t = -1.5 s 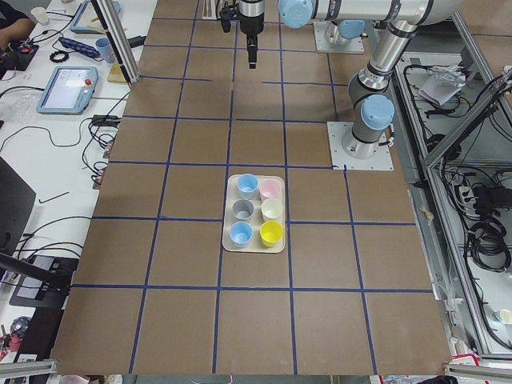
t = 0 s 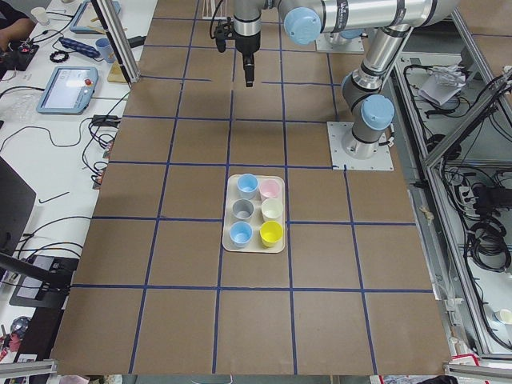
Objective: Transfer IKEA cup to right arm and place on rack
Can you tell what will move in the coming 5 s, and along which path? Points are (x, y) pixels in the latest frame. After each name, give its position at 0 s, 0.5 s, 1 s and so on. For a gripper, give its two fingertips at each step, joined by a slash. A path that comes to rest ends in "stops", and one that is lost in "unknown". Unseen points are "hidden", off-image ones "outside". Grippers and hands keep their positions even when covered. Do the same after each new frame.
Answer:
light blue cup: (247, 186) (247, 186) (247, 186) (247, 186) (247, 186) (247, 186) (247, 186) (247, 186) (247, 186) (247, 185) (243, 154)
robot's left gripper: (249, 86)/(248, 68) (247, 111)/(250, 91) (245, 149)/(252, 129) (240, 173)/(252, 154) (238, 187)/(251, 168) (236, 193)/(247, 177) (233, 195)/(244, 180) (234, 196)/(245, 182) (235, 198)/(246, 185) (241, 192)/(241, 191) (235, 177)/(235, 177)

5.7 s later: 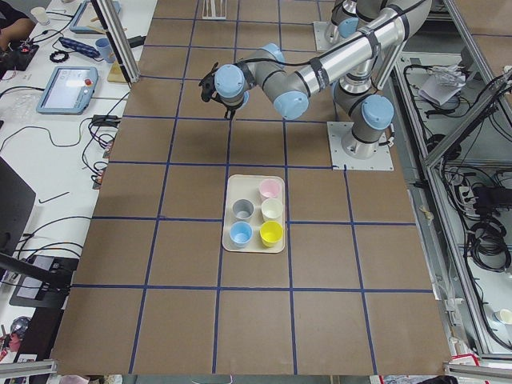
light blue cup: (238, 98) (235, 53) (234, 17) (235, 4) hidden hidden hidden hidden hidden hidden hidden
robot's left gripper: (235, 109)/(235, 108) (237, 57)/(237, 56) (235, 22)/(235, 21) (237, 6)/(236, 5) outside stops

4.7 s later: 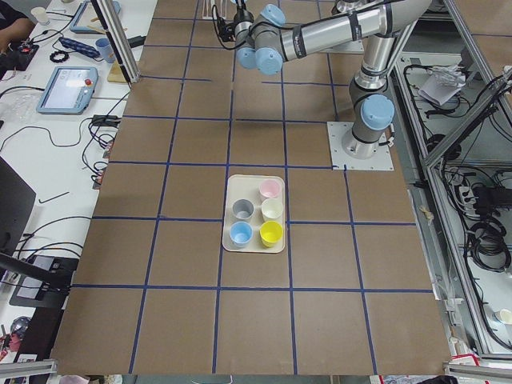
robot's left gripper: outside outside outside outside outside outside (242, 10)/outside (240, 18)/outside (248, 39)/(243, 15) (254, 81)/(252, 57) (256, 95)/(255, 75)

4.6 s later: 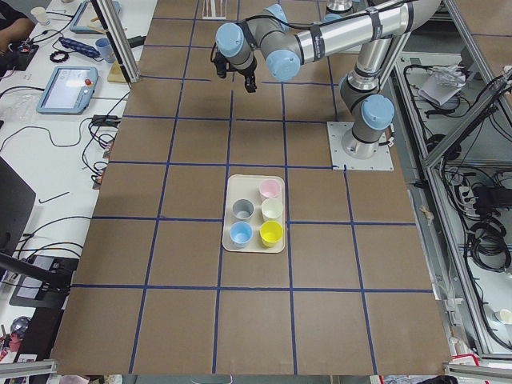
robot's left gripper: (255, 87)/(253, 64) (256, 93)/(255, 74) (257, 75)/(253, 58) (259, 72)/(256, 55) (260, 74)/(256, 58) (254, 76)/(251, 61) stops

